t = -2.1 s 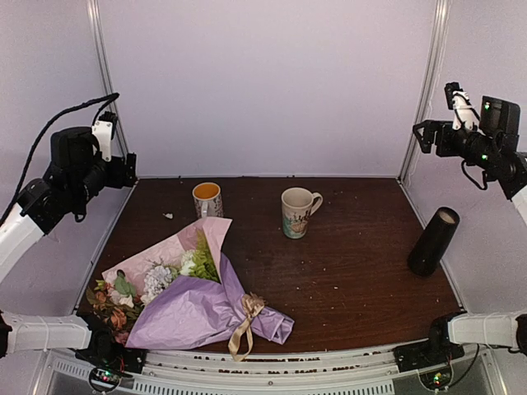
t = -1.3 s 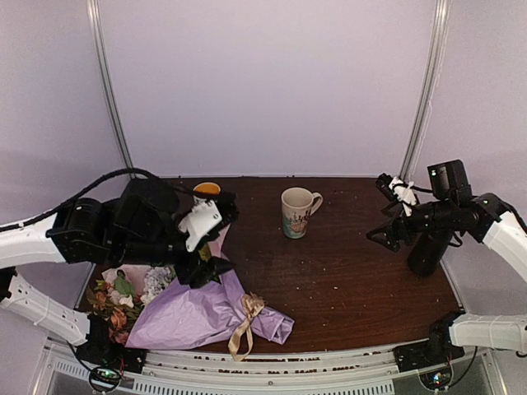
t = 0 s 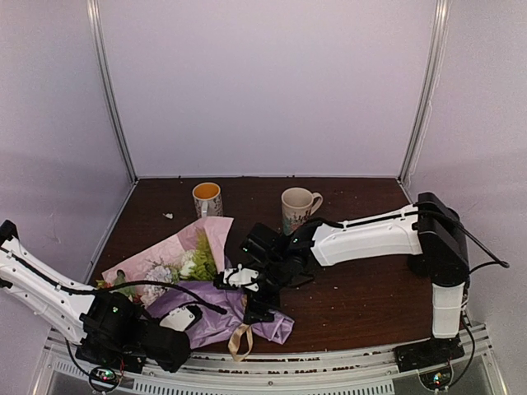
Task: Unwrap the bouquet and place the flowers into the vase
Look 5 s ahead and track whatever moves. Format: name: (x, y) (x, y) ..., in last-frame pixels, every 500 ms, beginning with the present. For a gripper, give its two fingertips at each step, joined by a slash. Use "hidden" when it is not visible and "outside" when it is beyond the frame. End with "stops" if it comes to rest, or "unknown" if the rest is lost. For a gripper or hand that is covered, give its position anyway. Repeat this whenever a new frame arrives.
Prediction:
flower bouquet in purple and pink paper: (188, 293) (202, 289) (216, 286) (229, 282) (241, 278) (252, 274) (262, 270) (262, 270) (263, 268) (266, 264) (267, 263)
gold satin ribbon: (246, 323) (262, 321) (278, 320) (291, 319) (296, 319) (300, 320) (304, 321) (305, 320) (307, 316) (309, 308) (310, 307)
robot's left gripper: (174, 339)/(192, 356) (169, 336)/(188, 352) (184, 344)/(194, 355) (191, 338)/(203, 349) (193, 311)/(207, 324) (221, 279)/(233, 292) (229, 275)/(244, 294) (199, 322)/(200, 322) (216, 304)/(216, 304) (226, 289)/(226, 289) (222, 306)/(228, 314)
robot's right gripper: (246, 323)/(246, 293) (255, 317)/(257, 300) (285, 307)/(288, 293) (294, 322)/(297, 295) (299, 340)/(295, 311) (302, 337)/(299, 309) (319, 317)/(315, 289) (335, 258)/(338, 240) (326, 198)/(336, 186) (332, 202)/(343, 188) (366, 239)/(370, 223)

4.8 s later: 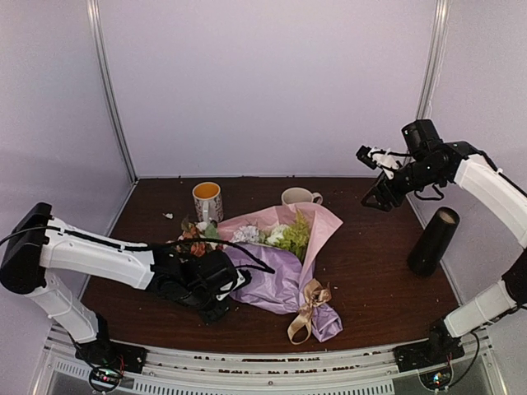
cream patterned mug: (299, 212) (299, 212) (299, 212) (299, 212) (302, 211) (308, 208) (308, 206) (302, 206) (297, 206) stops
robot's left gripper: (220, 304)/(225, 312) (234, 278)/(243, 288) (232, 243)/(248, 253) (217, 233)/(234, 241) (214, 236)/(231, 244) (210, 241)/(227, 248) (213, 243)/(230, 251) (214, 244)/(231, 252) (214, 244)/(231, 251) (243, 265)/(251, 275) (290, 289)/(294, 299)
robot's right gripper: (361, 203)/(371, 188) (353, 279)/(350, 263) (331, 189)/(335, 179) (327, 185)/(335, 176) (298, 190)/(310, 175) (303, 203)/(316, 187) (320, 195)/(334, 181) (304, 193)/(318, 178) (300, 186)/(314, 170) (361, 168)/(373, 153) (355, 301)/(353, 288)

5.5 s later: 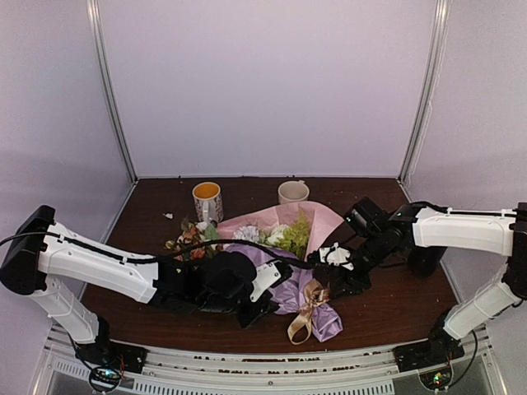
gold satin ribbon: (310, 307) (309, 310) (309, 313) (308, 316) (308, 317) (308, 317) (319, 309) (328, 301) (332, 290) (325, 305) (307, 339)
robot's left gripper: (272, 298)/(278, 308) (260, 286)/(267, 295) (258, 286)/(265, 295) (272, 296)/(278, 306) (280, 296)/(285, 305) (270, 296)/(275, 306) (269, 293)/(274, 303) (275, 290)/(281, 301) (309, 273)/(318, 290) (285, 287)/(293, 303) (235, 279)/(247, 293)
robot's right gripper: (330, 298)/(327, 281) (325, 300)/(323, 292) (327, 281)/(326, 280) (324, 277)/(325, 270) (350, 304)/(346, 291) (344, 315)/(340, 303) (351, 298)/(351, 298) (344, 277)/(344, 276) (344, 237)/(344, 236) (357, 300)/(355, 297) (325, 325)/(311, 309)

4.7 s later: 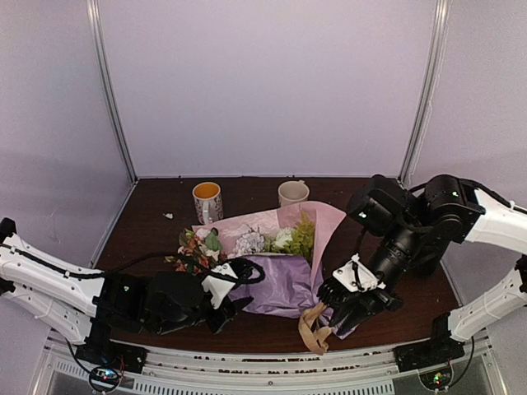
gold satin ribbon: (316, 326) (306, 341) (306, 341) (308, 336) (314, 321) (321, 306) (328, 295) (328, 298) (325, 309) stops
robot's left gripper: (241, 284)/(252, 299) (237, 275)/(252, 291) (229, 265)/(248, 281) (228, 262)/(247, 278) (227, 260)/(245, 276) (228, 259)/(246, 275) (229, 260)/(247, 275) (229, 260)/(247, 276) (237, 264)/(252, 279) (216, 263)/(232, 274) (204, 264)/(220, 274)
robot's right gripper: (338, 335)/(330, 327) (340, 301)/(334, 288) (335, 302)/(330, 291) (334, 284)/(334, 283) (345, 248)/(344, 247) (365, 210)/(365, 210) (380, 191)/(381, 190) (383, 192)/(390, 176) (356, 290)/(349, 272) (320, 339)/(307, 320) (313, 339)/(300, 325)

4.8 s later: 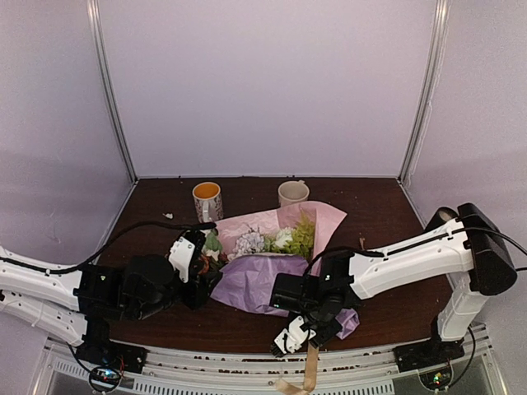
gold satin ribbon: (325, 309) (325, 309) (327, 307) (334, 299) (354, 278) (358, 274) (356, 276) stops
robot's left gripper: (205, 264)/(221, 274) (205, 265)/(221, 275) (199, 264)/(216, 275) (199, 267)/(215, 278) (244, 266)/(258, 281) (303, 298)/(306, 306) (306, 308)/(309, 318) (292, 314)/(294, 326) (289, 311)/(292, 323) (293, 311)/(296, 322) (294, 310)/(297, 322)
robot's right gripper: (313, 340)/(301, 326) (318, 355)/(301, 340) (317, 392)/(299, 380) (306, 384)/(305, 383) (374, 225)/(374, 225) (380, 221)/(393, 208) (350, 293)/(349, 286) (330, 306)/(327, 297) (323, 298)/(323, 295) (325, 292)/(325, 291) (323, 301)/(323, 300)

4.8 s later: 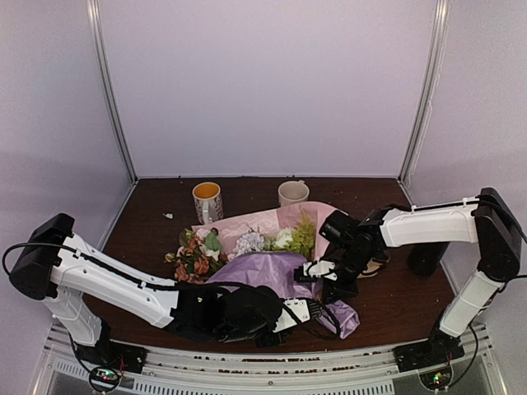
flower bouquet in purple and pink paper: (265, 263) (266, 260) (267, 259) (268, 261) (268, 263) (268, 264) (265, 264) (254, 257) (250, 257) (254, 258) (258, 259)
gold satin ribbon: (354, 278) (355, 276) (356, 276) (355, 277) (354, 279) (354, 281) (350, 281) (335, 278) (322, 279) (325, 282) (328, 285)
robot's left gripper: (294, 311)/(297, 322) (295, 310)/(298, 321) (305, 293)/(310, 304) (294, 300)/(299, 312) (306, 297)/(312, 315) (308, 280)/(319, 296) (291, 264)/(304, 278) (273, 250)/(291, 262) (254, 266)/(270, 279) (275, 300)/(285, 315) (307, 298)/(310, 305)
robot's right gripper: (324, 303)/(324, 299) (323, 286)/(323, 285) (319, 293)/(319, 292) (325, 315)/(325, 314) (320, 288)/(320, 288) (320, 286)/(320, 285) (336, 294)/(336, 271) (341, 313)/(339, 292) (338, 313)/(338, 298) stops

